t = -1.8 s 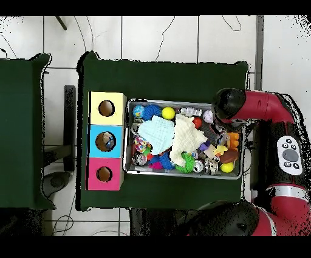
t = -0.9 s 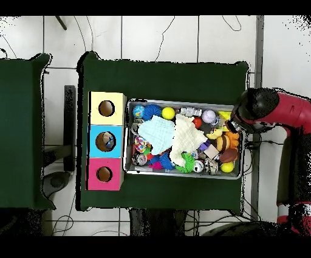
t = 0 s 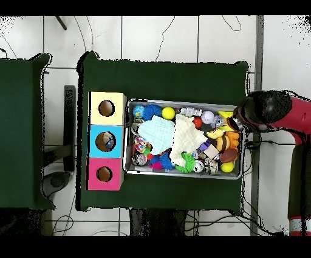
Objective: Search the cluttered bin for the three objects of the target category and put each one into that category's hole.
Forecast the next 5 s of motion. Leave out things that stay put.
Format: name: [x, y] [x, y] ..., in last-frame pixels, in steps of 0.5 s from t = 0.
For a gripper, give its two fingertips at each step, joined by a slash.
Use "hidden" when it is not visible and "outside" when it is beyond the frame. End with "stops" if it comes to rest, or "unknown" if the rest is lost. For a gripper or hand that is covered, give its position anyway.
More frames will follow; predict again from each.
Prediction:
gripper: [237, 121]/[237, 121] [231, 119]/[231, 119] [226, 122]/[226, 122] [225, 123]/[225, 123] [224, 125]/[229, 121] [222, 127]/[229, 121] [221, 127]/[228, 121] [221, 126]/[228, 120] [219, 127]/[226, 122] stops

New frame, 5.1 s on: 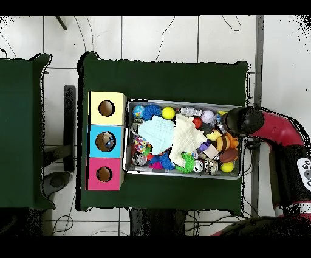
gripper: [219, 127]/[226, 122] [218, 125]/[225, 120] [217, 124]/[225, 119] [216, 122]/[223, 117] [212, 120]/[220, 114] [210, 119]/[217, 114] [209, 120]/[216, 115] [212, 122]/[219, 116] [213, 121]/[220, 115] [213, 120]/[220, 115] [215, 123]/[221, 117]

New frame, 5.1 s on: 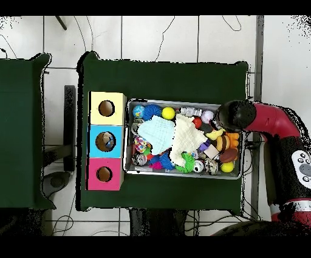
gripper: [215, 124]/[222, 117] [218, 124]/[224, 118] [219, 124]/[225, 118] [218, 124]/[225, 117] [217, 121]/[224, 115] [217, 120]/[224, 114] [218, 117]/[219, 116] [215, 119]/[215, 119] [216, 118]/[216, 118] [221, 117]/[221, 117] [225, 114]/[225, 114]

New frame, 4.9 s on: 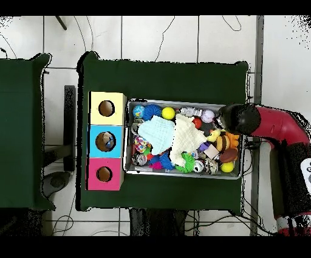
gripper: [224, 115]/[224, 115] [225, 111]/[225, 111] [216, 115]/[216, 115] [210, 124]/[216, 117] [218, 124]/[224, 117] [225, 125]/[231, 118] [227, 132]/[233, 125] [228, 133]/[234, 127] [228, 134]/[235, 127] [226, 134]/[233, 129] [220, 130]/[228, 125]

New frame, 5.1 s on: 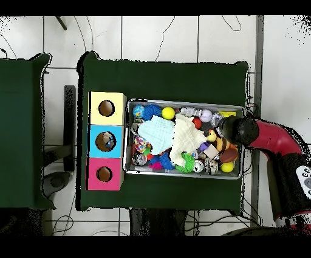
gripper: [218, 128]/[226, 123] [219, 128]/[226, 122] [219, 126]/[227, 121] [219, 126]/[227, 121] [219, 126]/[226, 120] [219, 126]/[226, 121] [220, 125]/[226, 121] [221, 125]/[226, 122] [225, 121]/[225, 121] [225, 117]/[225, 117] [222, 113]/[222, 113]

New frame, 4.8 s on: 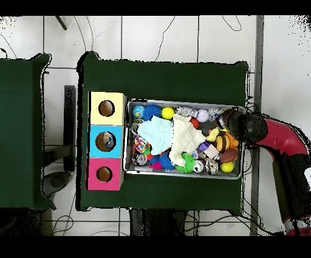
white baseball: [202, 115] [202, 115] [205, 117] [209, 119] [209, 119] [209, 119] [209, 119] [209, 119] hidden hidden hidden
gripper: [223, 114]/[223, 114] [221, 113]/[221, 113] [223, 112]/[223, 112] [224, 111]/[224, 111] [225, 111]/[225, 111] [213, 115]/[213, 115] [209, 126]/[209, 126] [214, 128]/[214, 128] [214, 127]/[215, 126] [212, 131]/[217, 123] [213, 130]/[218, 122]

